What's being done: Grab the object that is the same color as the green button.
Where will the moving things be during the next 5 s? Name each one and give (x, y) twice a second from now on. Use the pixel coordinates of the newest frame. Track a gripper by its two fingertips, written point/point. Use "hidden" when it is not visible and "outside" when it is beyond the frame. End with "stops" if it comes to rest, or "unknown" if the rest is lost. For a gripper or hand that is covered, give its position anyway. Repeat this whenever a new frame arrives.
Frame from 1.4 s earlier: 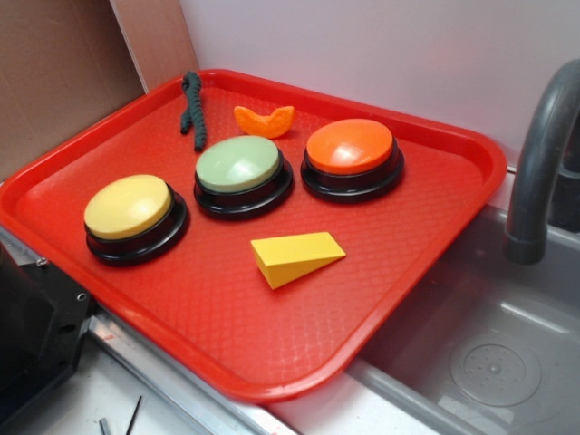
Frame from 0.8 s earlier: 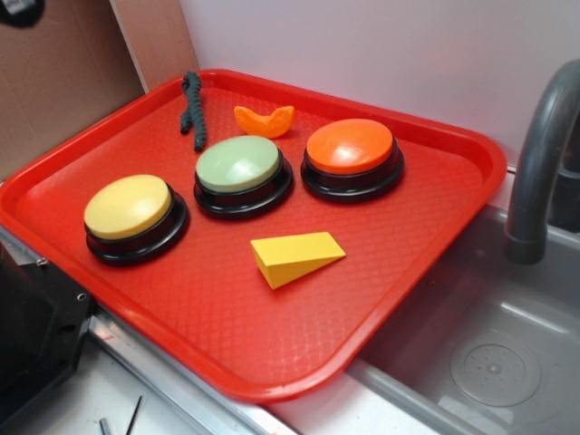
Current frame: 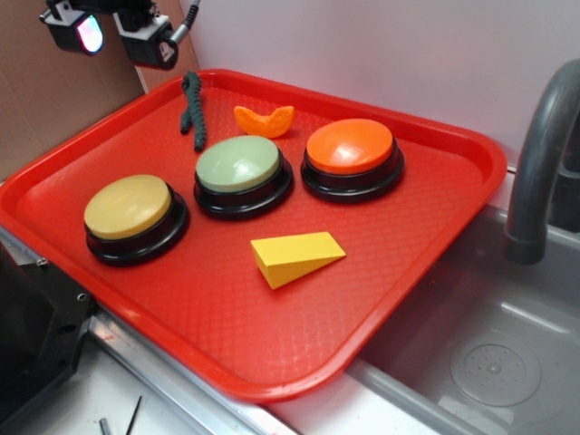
dark green rope: (193, 109) (193, 109) (193, 109) (193, 109) (193, 109) (186, 110) (174, 108) (152, 102) (136, 83) (126, 49) (113, 40)
robot's right gripper: (108, 54)/(168, 65) (109, 54)/(170, 65) (149, 91)/(210, 87) (171, 97)/(229, 92) (180, 123)/(234, 112) (177, 122)/(223, 114) (186, 120)/(209, 116) (169, 116)/(190, 113) (129, 59)/(152, 56) (100, 21)/(126, 20) outside

